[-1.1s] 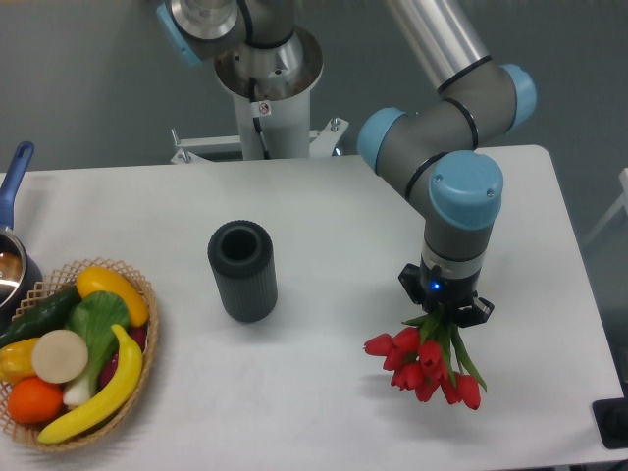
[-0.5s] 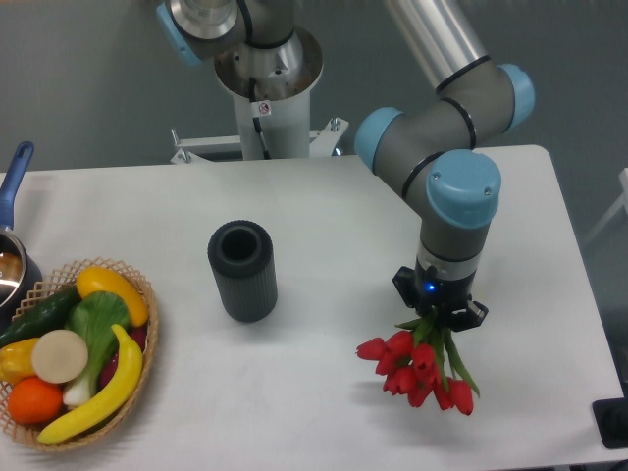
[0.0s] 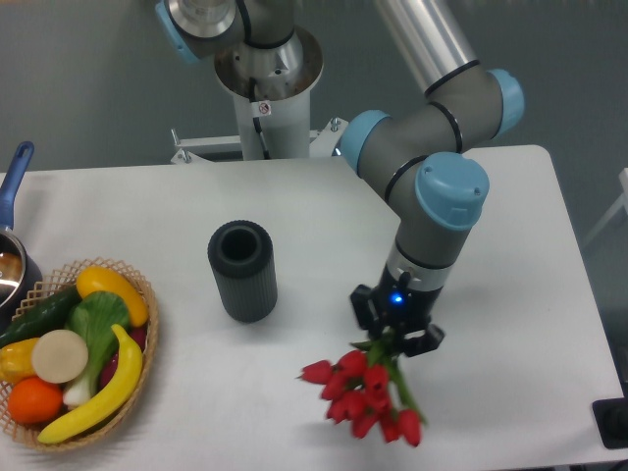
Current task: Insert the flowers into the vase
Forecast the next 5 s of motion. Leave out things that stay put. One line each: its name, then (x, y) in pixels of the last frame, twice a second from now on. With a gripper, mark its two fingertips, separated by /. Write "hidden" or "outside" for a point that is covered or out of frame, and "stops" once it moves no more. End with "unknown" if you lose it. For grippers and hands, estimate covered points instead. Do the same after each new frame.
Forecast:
bouquet of red tulips: (368, 391) (307, 402) (265, 350) (238, 285) (213, 222) (194, 199) (197, 195) (193, 203) (187, 216) (192, 233) (200, 234)
gripper: (384, 354)/(384, 354) (316, 381)/(316, 381) (262, 346)/(260, 343) (249, 284)/(247, 282) (221, 235)/(218, 232) (206, 217)/(202, 213) (211, 212)/(207, 208) (209, 221)/(204, 216) (205, 230)/(198, 223) (210, 246)/(201, 235) (223, 258)/(207, 240)

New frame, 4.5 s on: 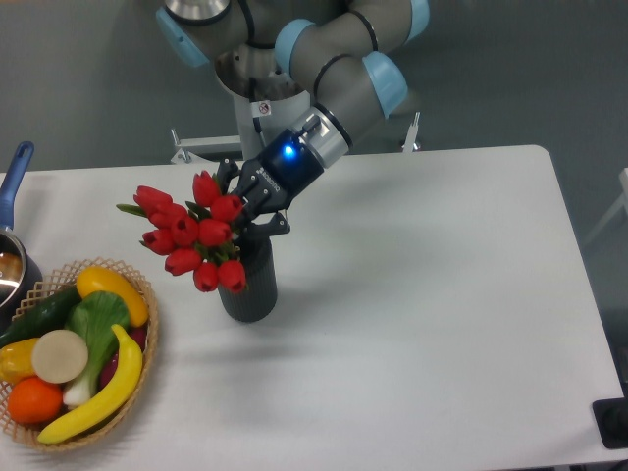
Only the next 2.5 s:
bouquet of red tulips: (192, 233) (200, 234) (209, 235) (215, 235) stops
gripper: (210, 246)/(201, 235) (223, 258)/(207, 240) (255, 264)/(222, 230) (285, 257)/(241, 218) (377, 265)/(326, 232) (463, 291)/(406, 262)

